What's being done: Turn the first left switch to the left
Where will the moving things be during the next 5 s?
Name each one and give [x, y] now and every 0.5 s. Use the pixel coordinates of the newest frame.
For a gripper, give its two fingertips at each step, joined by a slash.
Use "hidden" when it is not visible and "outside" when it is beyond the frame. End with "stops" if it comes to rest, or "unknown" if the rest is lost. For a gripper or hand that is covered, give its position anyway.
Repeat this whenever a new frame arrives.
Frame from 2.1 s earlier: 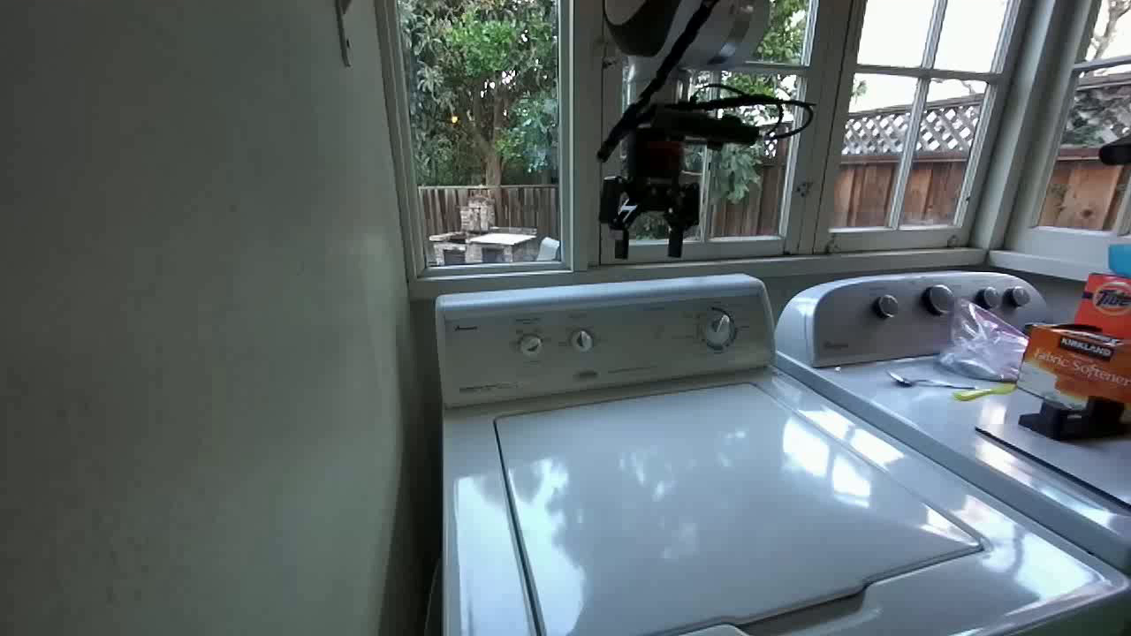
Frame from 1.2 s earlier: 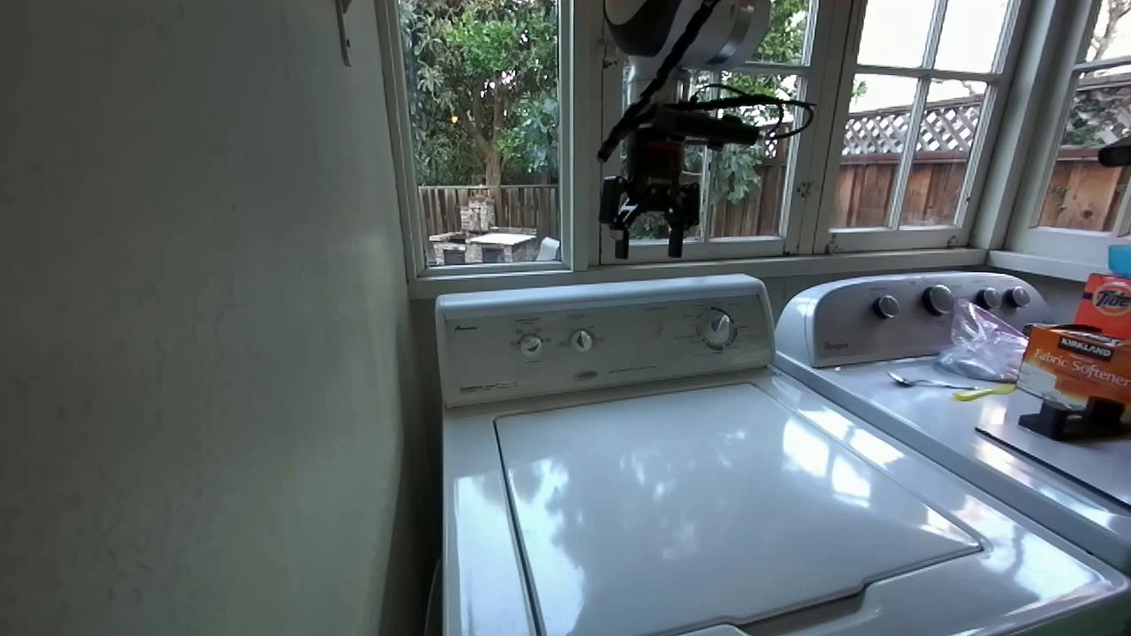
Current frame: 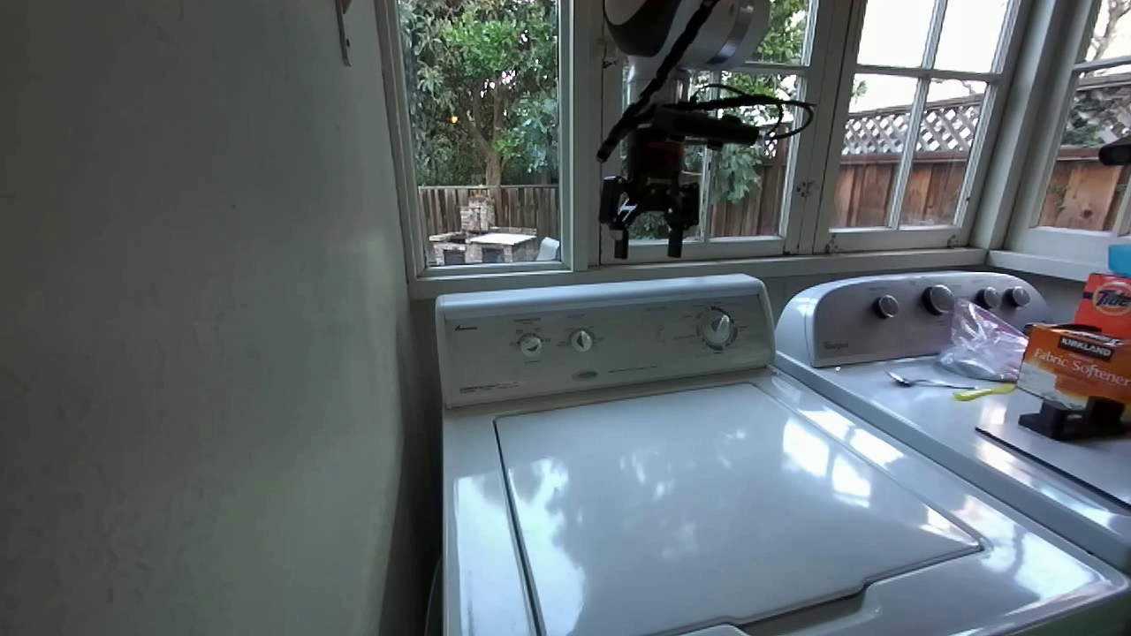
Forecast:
gripper: [673, 258]/[624, 260] [626, 273]/[576, 263] [614, 287]/[564, 273] [576, 289]/[530, 266] [539, 330]/[504, 295] [538, 337]/[504, 302] [547, 348]/[516, 313] [546, 357]/[517, 320] [539, 353]/[523, 333] stops

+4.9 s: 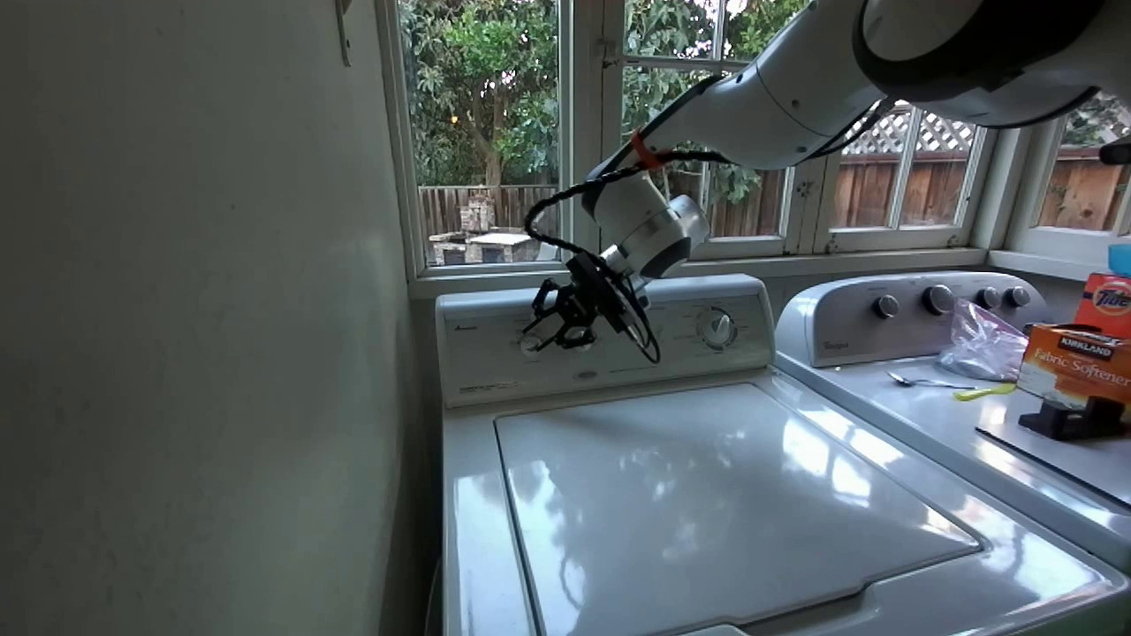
gripper: [537, 350]/[524, 334] [534, 349]/[529, 343] [535, 349]/[530, 344] [536, 347]/[530, 344] [536, 347]/[529, 344] [537, 347]/[530, 344] [537, 345]/[530, 343] [536, 344]/[529, 342] [539, 346]/[522, 340] [547, 354]/[507, 336] [586, 314]/[537, 303]

